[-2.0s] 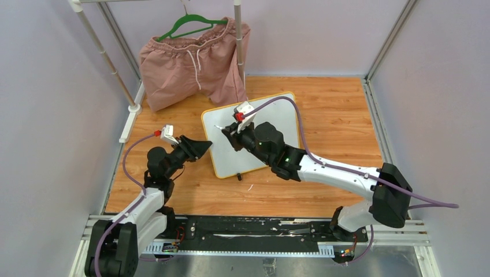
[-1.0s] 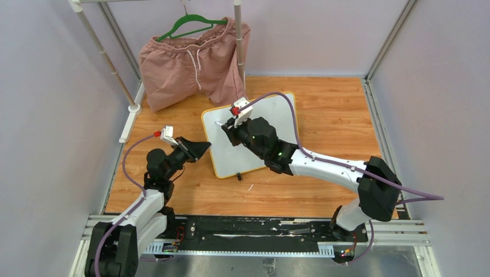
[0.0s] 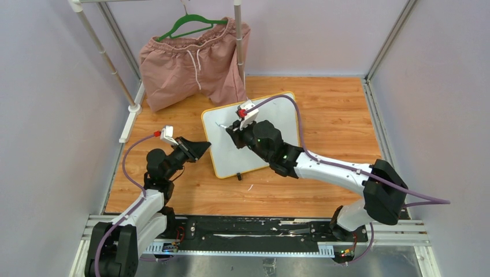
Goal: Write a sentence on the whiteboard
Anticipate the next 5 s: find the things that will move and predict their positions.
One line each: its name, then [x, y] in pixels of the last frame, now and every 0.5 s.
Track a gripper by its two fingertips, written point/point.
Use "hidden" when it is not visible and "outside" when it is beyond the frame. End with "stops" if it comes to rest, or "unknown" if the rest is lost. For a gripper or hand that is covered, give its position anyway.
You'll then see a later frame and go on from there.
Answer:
white marker pen: [228, 129] [231, 125] [231, 126] [230, 129] [231, 131] [234, 132] [236, 132] stops
robot's right gripper: [228, 128]/[229, 127] [231, 122]/[232, 121] [230, 124]/[231, 123] [228, 127]/[230, 126] [228, 130]/[230, 129] [232, 136]/[233, 135] [235, 130]/[236, 129] [235, 129]/[236, 129] [234, 130]/[235, 129] [236, 133]/[237, 132] [238, 131]/[240, 131]

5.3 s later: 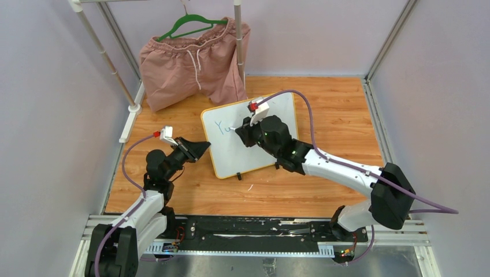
white marker pen: [239, 132] [236, 132] [236, 131] [246, 127] [249, 127] [246, 128] [244, 129] [241, 128] [242, 129] [243, 131] [245, 132]
robot's right gripper: [237, 129]/[239, 128] [235, 129]/[236, 129] [234, 129]/[236, 128] [247, 125]/[248, 124] [247, 125]/[249, 124] [245, 126]/[246, 125] [242, 126]/[243, 126] [240, 126]/[241, 125] [240, 127]/[241, 126] [242, 130]/[243, 129] [244, 130]/[245, 130]

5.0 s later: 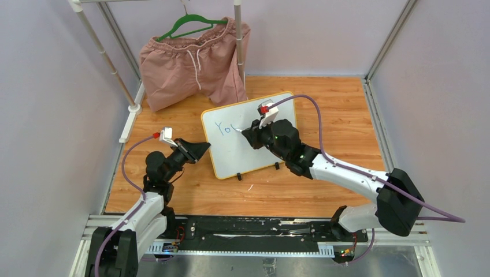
white marker pen: [245, 132] [246, 132] [245, 129] [244, 128] [244, 127] [245, 128] [246, 131] [253, 125] [256, 122] stops
robot's right gripper: [244, 130]/[245, 130] [244, 130]/[246, 129] [244, 126]/[245, 126] [243, 125]/[245, 124] [243, 124]/[245, 123] [244, 126]/[245, 125] [245, 128]/[246, 128] [252, 122]/[254, 121] [253, 122]/[255, 121] [257, 116]/[259, 116] [253, 117]/[255, 116]

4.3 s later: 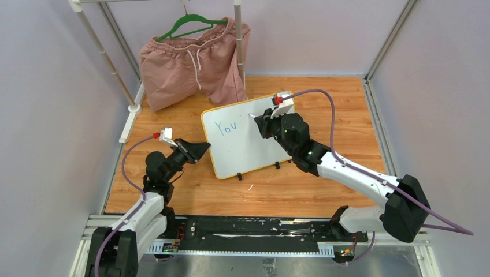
white marker pen: [258, 120] [255, 120] [252, 123] [253, 128] [259, 131] stops
robot's right gripper: [257, 117]/[259, 117] [254, 116]/[256, 116] [250, 120]/[252, 119] [251, 126]/[253, 125] [258, 128]/[259, 128] [261, 125]/[262, 124] [262, 123]/[263, 123] [261, 122]/[262, 121] [256, 124]/[258, 124] [257, 126]/[259, 125] [261, 125]/[263, 125]

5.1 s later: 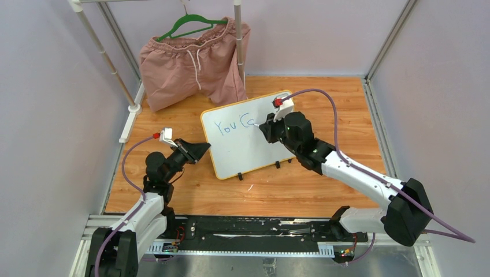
robot's right gripper: [262, 125]/[263, 124] [261, 122]/[263, 122] [261, 122]/[263, 121] [262, 125]/[264, 124] [265, 122]/[266, 121] [266, 119]/[267, 119] [265, 120]/[266, 120] [266, 124]/[267, 124] [266, 124]/[267, 124] [266, 120]/[267, 120] [268, 117]/[269, 117]

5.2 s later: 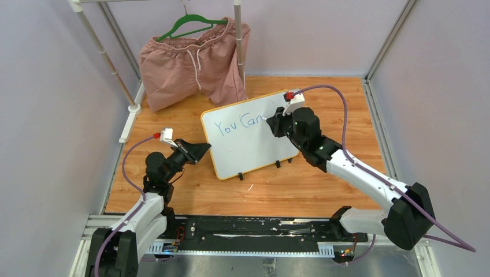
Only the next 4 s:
white marker pen: [270, 122] [274, 123] [277, 122] [274, 124] [266, 135] [258, 147] [252, 155] [250, 155] [248, 158]
robot's right gripper: [269, 119]/[271, 119] [270, 122]/[272, 122] [277, 119]/[278, 118] [274, 121]/[275, 121] [249, 147]/[250, 145] [249, 151]/[250, 150] [249, 152]/[250, 151] [247, 153]/[249, 152] [245, 156]/[246, 155]

